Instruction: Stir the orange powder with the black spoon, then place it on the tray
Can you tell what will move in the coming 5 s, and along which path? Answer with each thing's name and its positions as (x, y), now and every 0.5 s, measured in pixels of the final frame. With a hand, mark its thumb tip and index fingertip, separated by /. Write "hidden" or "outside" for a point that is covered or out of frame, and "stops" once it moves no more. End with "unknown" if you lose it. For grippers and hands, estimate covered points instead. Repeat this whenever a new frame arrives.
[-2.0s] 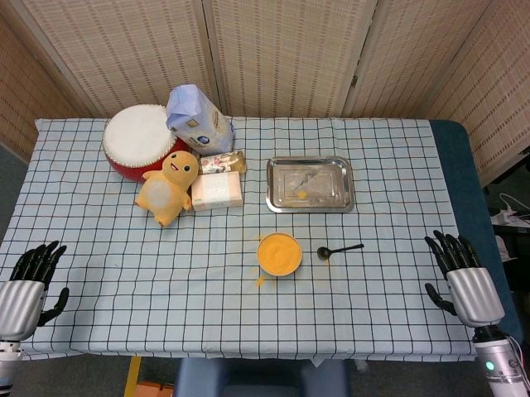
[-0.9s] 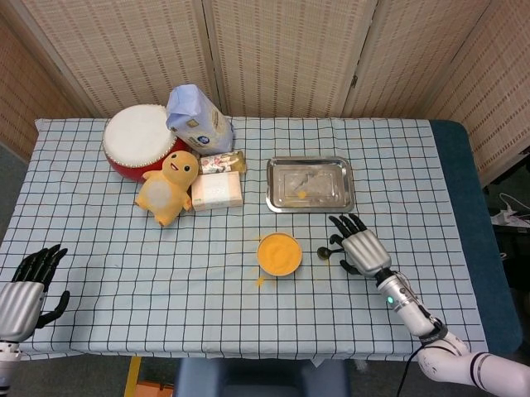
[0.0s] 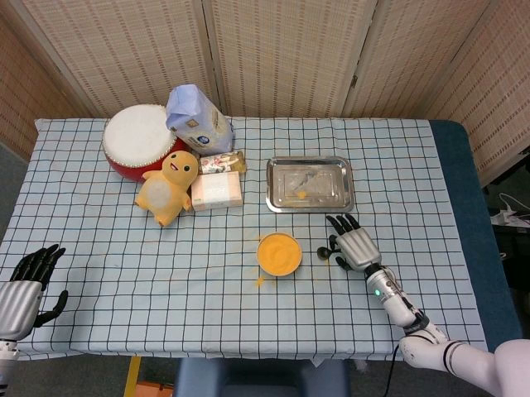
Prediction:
black spoon: (340, 251) (340, 251) (340, 252) (341, 246) (317, 234) (288, 240) stops
right robot hand: (337, 257)/(332, 249) (335, 254)/(332, 251) (334, 255)/(332, 251) (334, 250)/(333, 246) (311, 238)/(310, 234) (282, 243)/(279, 238) (288, 246)/(285, 241) (300, 237)/(296, 228) (310, 231)/(304, 222) (309, 232)/(306, 227) (309, 233)/(307, 229)

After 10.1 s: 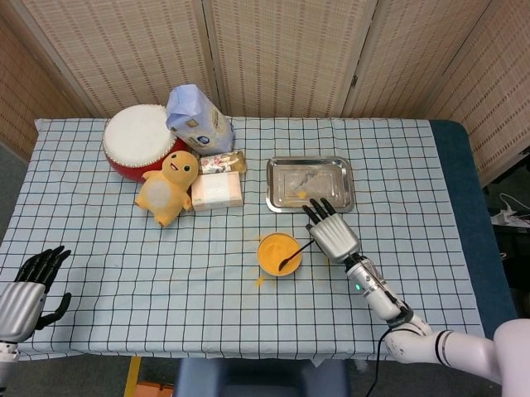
black spoon: (298, 252) (292, 244) (295, 246) (299, 246) (293, 239) (286, 237) (285, 241) (289, 248) (298, 221) (308, 200) (306, 198)
right robot hand: (316, 241)/(312, 236) (310, 232)/(307, 227) (313, 235)/(310, 230) (313, 236)/(310, 231) (308, 229)/(305, 224) (305, 227)/(301, 222) (303, 231)/(299, 227) (304, 238)/(301, 233) (317, 213)/(314, 208) (327, 196)/(325, 190) (325, 195)/(324, 189)

